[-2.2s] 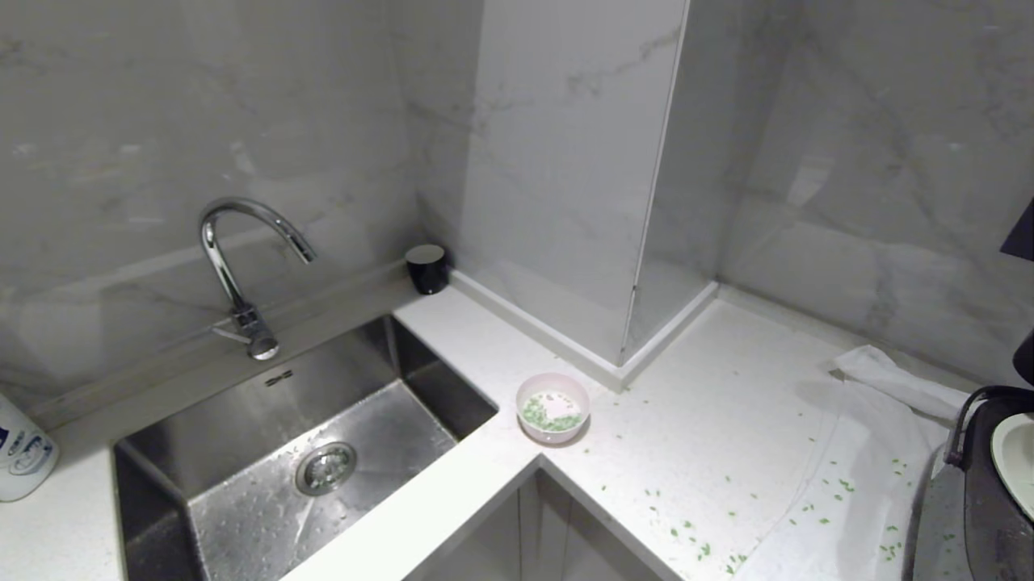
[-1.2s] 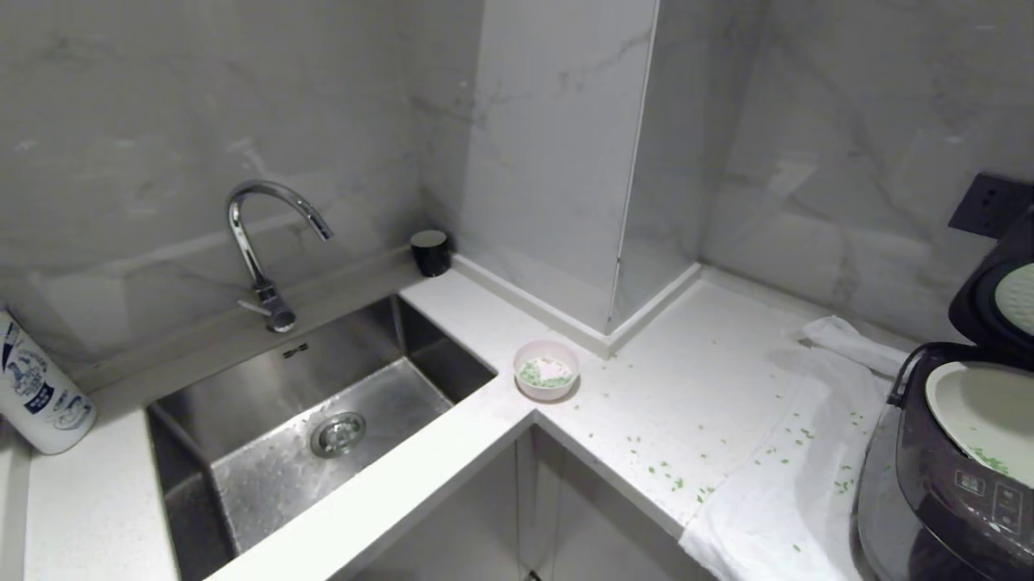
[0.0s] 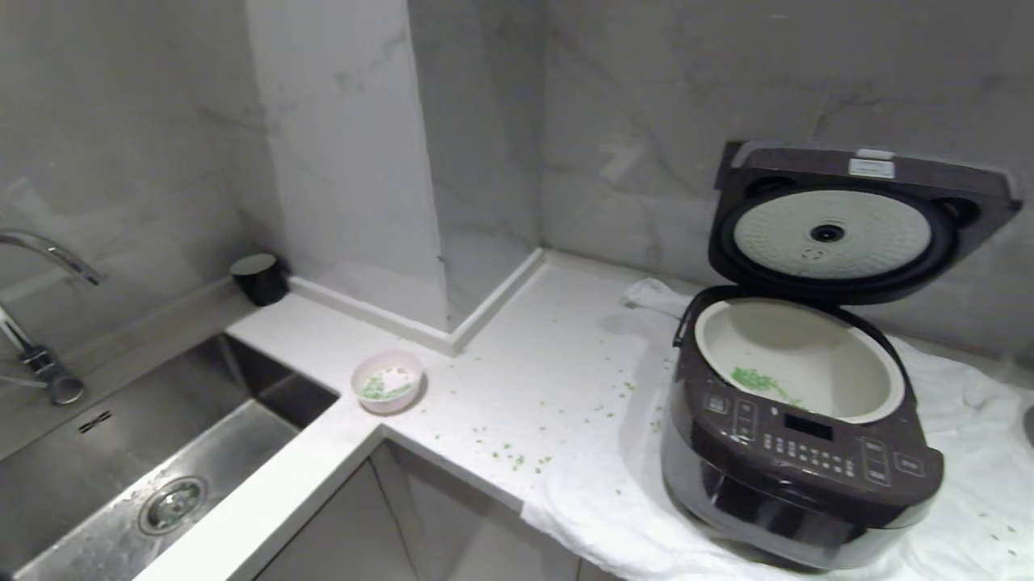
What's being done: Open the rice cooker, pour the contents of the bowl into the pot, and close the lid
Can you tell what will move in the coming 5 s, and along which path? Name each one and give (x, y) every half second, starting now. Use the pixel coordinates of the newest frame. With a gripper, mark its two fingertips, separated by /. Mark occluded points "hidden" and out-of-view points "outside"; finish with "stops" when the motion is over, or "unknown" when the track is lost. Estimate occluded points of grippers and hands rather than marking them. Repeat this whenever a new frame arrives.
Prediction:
pink bowl: (388, 382) (200, 443) (121, 476) (100, 504) (53, 558) stops
green and white grains: (385, 386) (201, 448) (123, 481) (102, 509) (60, 562) stops
rice cooker lid: (850, 223) (612, 208) (530, 207) (535, 218) (541, 244) stops
rice cooker body: (795, 426) (598, 397) (530, 395) (533, 421) (538, 468) stops
robot's left gripper: outside outside outside outside outside outside outside outside (24, 502)/(28, 501) outside outside

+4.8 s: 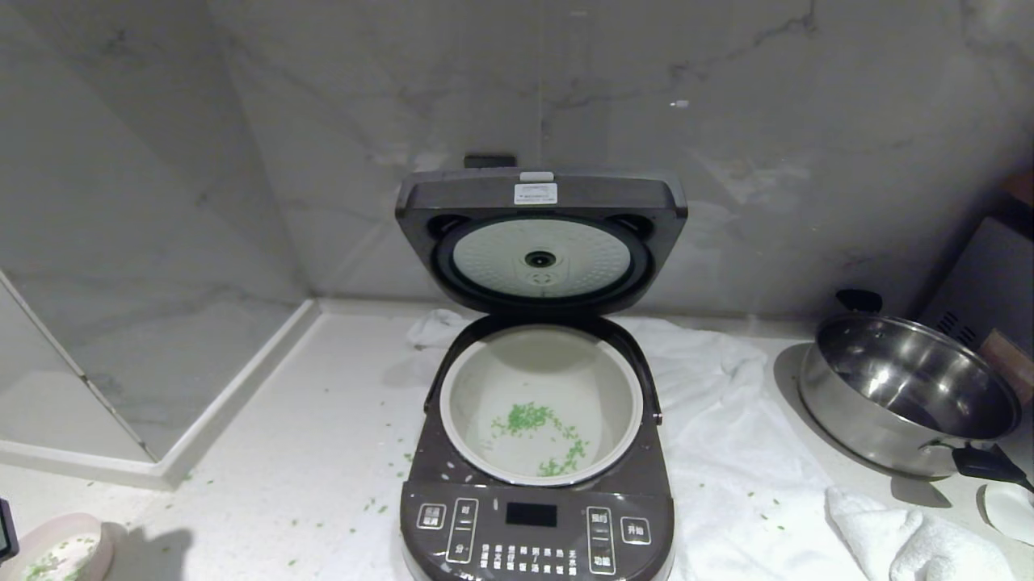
pink bowl: (53, 558) (53, 558) (53, 558) (53, 558) (53, 558) (54, 558) (63, 554) (78, 551) (119, 547) (160, 538) (189, 517)
green and white grains: (60, 562) (60, 562) (60, 562) (60, 562) (60, 562) (60, 561) (66, 557) (82, 555) (122, 553) (162, 544) (192, 521)
robot's left gripper: outside outside outside/(12, 561) outside/(40, 563) outside/(53, 559) outside/(38, 579) outside outside outside/(70, 579) (116, 565)/(119, 563) (151, 534)/(153, 532)

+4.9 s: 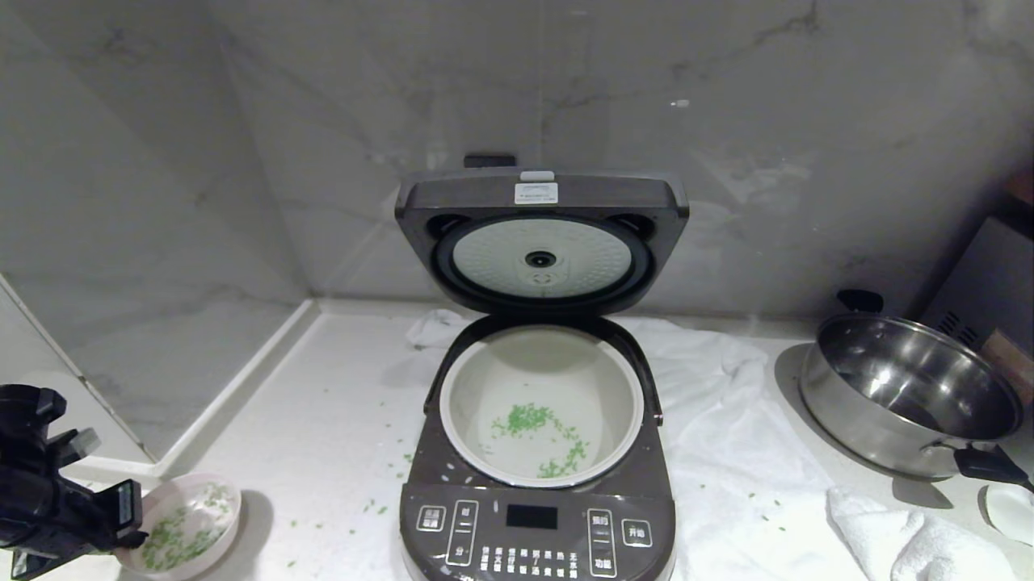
pink bowl: (179, 526) (214, 491) (244, 445) (275, 392) (309, 349) (358, 342) (401, 357) (430, 370) (454, 381) (478, 392) (481, 395)
green and white grains: (183, 531) (219, 492) (250, 447) (278, 397) (312, 354) (360, 348) (404, 365) (432, 376) (455, 386) (478, 395) (481, 397)
robot's left gripper: (139, 542)/(142, 541) (176, 504)/(179, 502) (208, 454)/(211, 452) (229, 403)/(232, 402) (268, 357)/(270, 356) (325, 345)/(328, 344) (356, 360)/(358, 359) (421, 366)/(423, 365) (451, 384)/(454, 384) (443, 399)/(446, 399) (431, 408)/(434, 407)

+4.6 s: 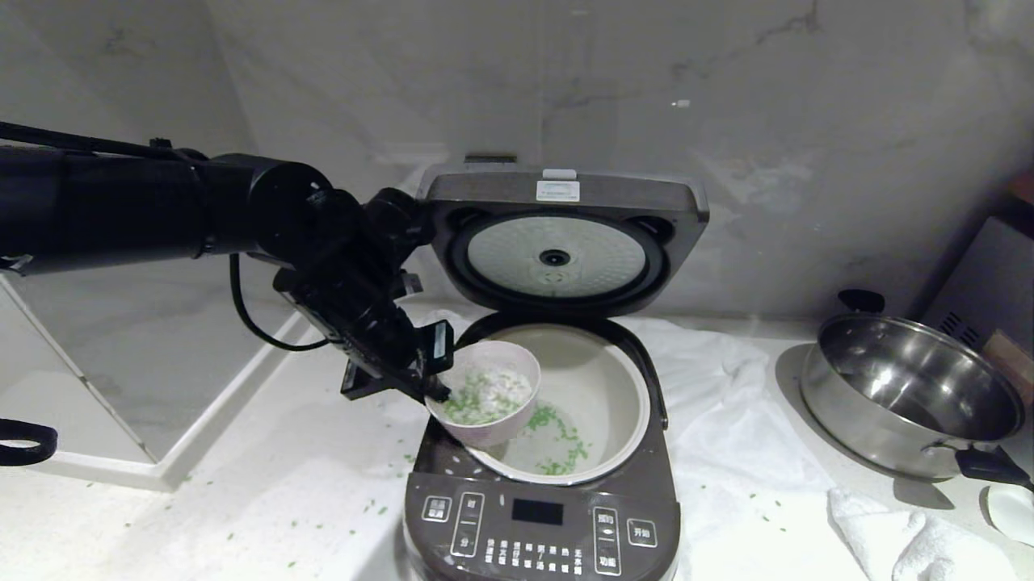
pink bowl: (483, 394) (480, 395) (477, 396) (477, 392) (481, 384) (482, 383) (484, 382) (485, 381) (487, 382) (502, 378) (523, 366)
green and white grains: (483, 397) (481, 397) (478, 397) (478, 394) (482, 387) (483, 387) (484, 387) (485, 386) (489, 387) (502, 383) (522, 371)
rice cooker lid: (559, 242) (554, 241) (548, 241) (545, 239) (545, 237) (545, 236) (545, 235) (545, 234) (546, 223) (546, 214) (546, 213)
robot's left gripper: (441, 401)/(444, 400) (432, 408)/(434, 407) (433, 403)/(436, 402) (436, 395)/(439, 394) (439, 385)/(442, 384) (439, 386)/(442, 385) (442, 383)/(444, 382) (443, 383)/(445, 382) (445, 386)/(447, 385) (463, 378)/(465, 377) (477, 375)/(480, 374)
robot's right gripper: outside outside outside outside outside (868, 282)/(868, 281) (700, 253)/(701, 253) (656, 237)/(657, 237) (652, 213)/(653, 213) (652, 194)/(653, 195) (653, 195)/(654, 195)

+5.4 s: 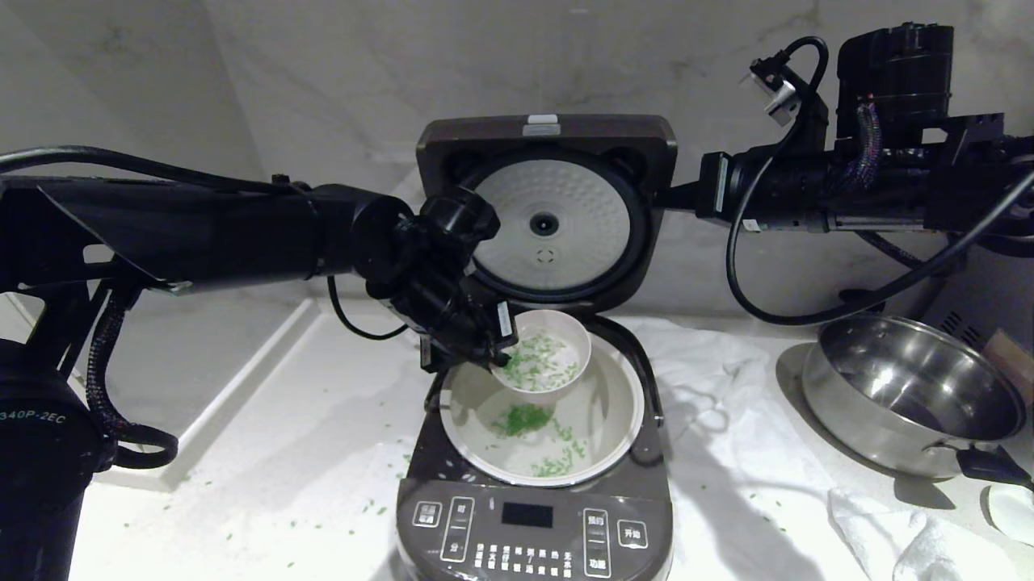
pink bowl: (540, 357) (541, 360) (545, 330) (545, 301) (550, 294) (554, 299) (563, 293) (559, 276) (501, 316) (445, 326) (414, 325)
green and white grains: (538, 361) (541, 368) (545, 347) (542, 393) (541, 415) (540, 427) stops
robot's left gripper: (504, 361)/(506, 360) (510, 367)/(512, 366) (518, 339)/(519, 338) (518, 303)/(519, 302) (526, 287)/(528, 286) (532, 308)/(533, 307) (539, 301)/(540, 301) (539, 265)/(541, 264) (478, 314)/(480, 313) (411, 321)/(413, 320) (372, 319)/(374, 319)
robot's right gripper: (651, 201)/(652, 201) (653, 202)/(654, 202) (652, 202)/(653, 202) (651, 202)/(651, 202) (650, 202)/(651, 203) (648, 206)/(649, 206) (647, 209)/(648, 209) (646, 209)/(647, 210) (644, 214)/(645, 215) stops

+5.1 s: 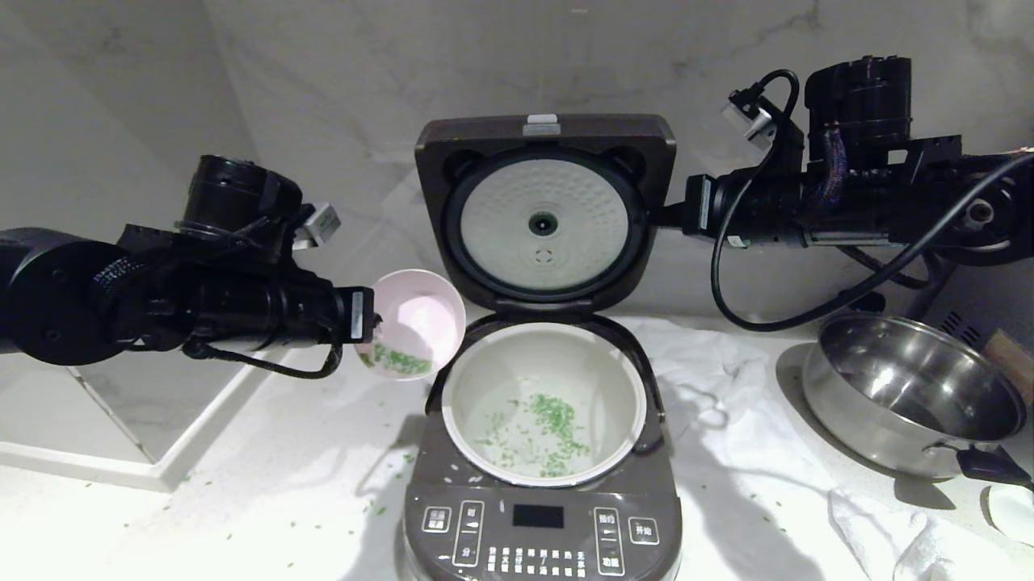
pink bowl: (410, 324) (383, 311) (353, 301) (317, 314) (301, 344) (284, 391) (244, 444) (214, 474) (202, 477) (199, 475) (191, 480)
robot's left gripper: (372, 318)/(375, 318) (342, 298)/(345, 298) (309, 297)/(312, 297) (268, 309)/(271, 309) (257, 346)/(259, 346) (244, 394)/(247, 393) (201, 447)/(204, 446) (169, 487)/(172, 486) (164, 486)/(167, 485) (159, 485)/(162, 484) (152, 482)/(155, 481)
robot's right gripper: (642, 220)/(643, 220) (641, 218)/(642, 219) (640, 223)/(641, 224) (641, 229)/(642, 229) (676, 261)/(676, 261) (758, 286)/(759, 286) (947, 316)/(947, 316) outside outside outside outside

